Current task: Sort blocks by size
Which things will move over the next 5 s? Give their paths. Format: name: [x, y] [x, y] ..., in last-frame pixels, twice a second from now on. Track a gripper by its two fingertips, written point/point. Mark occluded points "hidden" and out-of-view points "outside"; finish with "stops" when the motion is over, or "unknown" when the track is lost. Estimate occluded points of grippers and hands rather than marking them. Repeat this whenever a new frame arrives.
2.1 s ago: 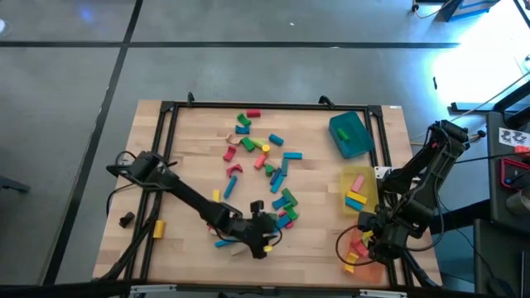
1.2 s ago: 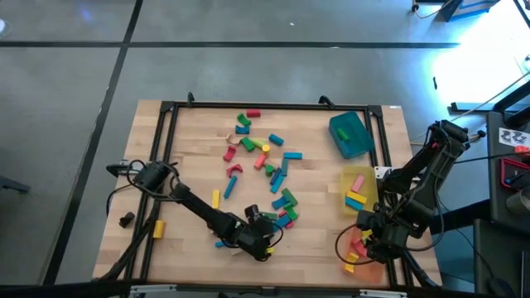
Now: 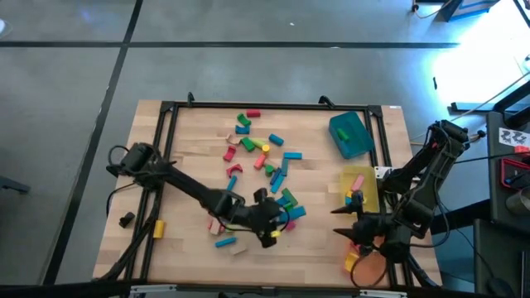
blue rectangular block: [292, 214] [316, 189] [321, 182] [321, 193] [324, 199] [336, 199] [347, 200] [353, 201] [353, 201] hidden hidden
robot's left gripper: [284, 213]/[286, 220] [314, 185]/[315, 192] [316, 185]/[316, 191] [315, 195]/[314, 201] [314, 198]/[313, 204] [314, 196]/[312, 205] [257, 188]/[258, 196] [199, 200]/[205, 208] [174, 222]/[182, 229] [160, 235]/[170, 239] [155, 242]/[166, 244]
robot's right gripper: [334, 230]/[331, 213] [331, 230]/[329, 213] [329, 214]/[328, 200] [323, 204]/[320, 190] [321, 201]/[319, 194] [324, 201]/[323, 198] [360, 186]/[360, 182] [364, 186]/[364, 182] [363, 188]/[364, 184] [362, 190]/[363, 186] [360, 193]/[362, 184]

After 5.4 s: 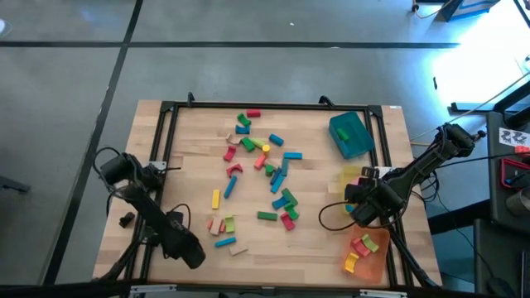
yellow cylinder block: hidden hidden hidden hidden hidden hidden [270, 185] [276, 185] [280, 181] [287, 181] [290, 181]
robot's left gripper: [158, 238]/[168, 239] [155, 230]/[165, 231] [159, 230]/[166, 231] [171, 226]/[178, 227] [197, 220]/[203, 222] [239, 201]/[243, 205] [267, 183]/[270, 190] [276, 180]/[277, 188] [280, 177]/[281, 186] [289, 178]/[290, 186] [290, 177]/[290, 185]
robot's right gripper: [356, 197]/[358, 187] [355, 198]/[357, 188] [355, 198]/[357, 188] [355, 198]/[357, 188] [351, 199]/[353, 189] [332, 196]/[335, 186] [308, 201]/[310, 190] [286, 191]/[286, 179] [284, 190]/[283, 177] stops

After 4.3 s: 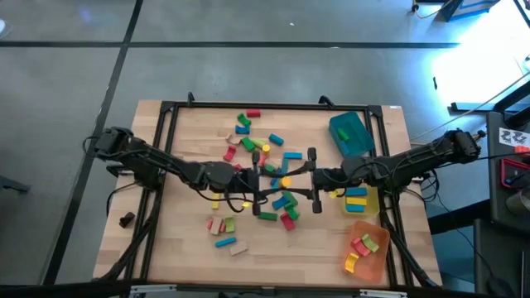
robot's left gripper: [286, 177]/[286, 186] [290, 176]/[290, 185] [290, 177]/[290, 186] [286, 168]/[288, 182] [274, 170]/[277, 183] [274, 170]/[276, 183] [271, 171]/[273, 184] [242, 178]/[248, 189] [226, 179]/[234, 188] [225, 184]/[232, 191] [230, 189]/[232, 192]
robot's right gripper: [284, 189]/[283, 176] [283, 190]/[282, 177] [282, 188]/[282, 179] [286, 165]/[288, 156] [325, 123]/[329, 117] [337, 120]/[342, 114] [337, 121]/[344, 113] stops

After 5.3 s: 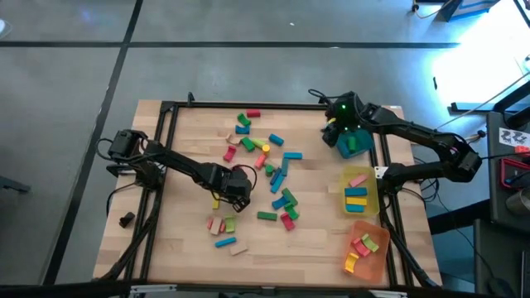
long blue block: hidden [258, 183] [278, 175] [283, 175] [287, 176] [291, 176] [305, 177] hidden hidden hidden hidden
robot's left gripper: [237, 190]/[238, 192] [255, 189]/[256, 191] [274, 181]/[275, 183] [280, 178]/[281, 181] [284, 180]/[284, 183] [282, 180]/[283, 184] [274, 179]/[276, 187] [274, 179]/[275, 187] [270, 175]/[273, 182] [240, 166]/[243, 173] [234, 163]/[238, 170]
robot's right gripper: [321, 131]/[327, 122] [309, 156]/[308, 146] [297, 174]/[294, 162] [290, 183]/[288, 169] [287, 180]/[286, 175] [290, 182]/[289, 179] [316, 176]/[317, 173] [351, 175]/[353, 172] [359, 176]/[362, 171] [356, 176]/[359, 171] [351, 176]/[354, 171]

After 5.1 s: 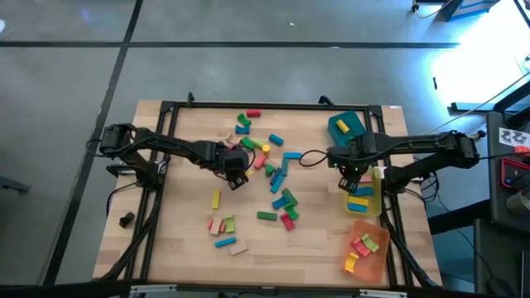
red arch block: hidden hidden hidden [261, 166] [266, 166] [269, 169] [270, 170] [270, 170] stops
robot's left gripper: [233, 163]/[237, 170] [229, 165]/[233, 171] [230, 171]/[231, 172] [253, 171]/[254, 172] [269, 165]/[270, 166] [270, 169]/[270, 170] [269, 169]/[270, 171] [270, 169]/[271, 170] [272, 169]/[273, 170] [276, 167]/[276, 168] [277, 169]/[277, 171]
robot's right gripper: [351, 176]/[354, 171] [350, 176]/[353, 171] [325, 174]/[327, 169] [300, 169]/[302, 163] [291, 165]/[293, 159] [284, 165]/[285, 159] [282, 169]/[284, 160] [282, 179]/[280, 166] [279, 176]/[277, 163] [275, 174]/[273, 160] [272, 175]/[270, 161]

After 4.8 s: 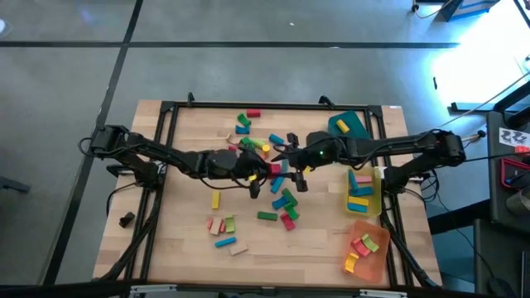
red arch block: [274, 169] [274, 170] [287, 180] [300, 190] [312, 199] hidden [355, 250] stops
robot's left gripper: [277, 168]/[277, 170] [276, 170]/[277, 172] [276, 170]/[277, 173] [272, 169]/[274, 178] [263, 172]/[265, 181] [263, 172]/[265, 181] [263, 171]/[265, 180] [248, 146]/[254, 153] [229, 145]/[236, 150] [227, 149]/[234, 153] [228, 152]/[235, 156]
robot's right gripper: [274, 175]/[272, 161] [272, 176]/[270, 163] [272, 175]/[271, 167] [276, 179]/[275, 171] [311, 204]/[309, 198] [347, 238]/[346, 230] [364, 250]/[362, 239] [359, 250]/[359, 235] [354, 246]/[354, 230] [354, 246]/[354, 230] [350, 243]/[350, 227]

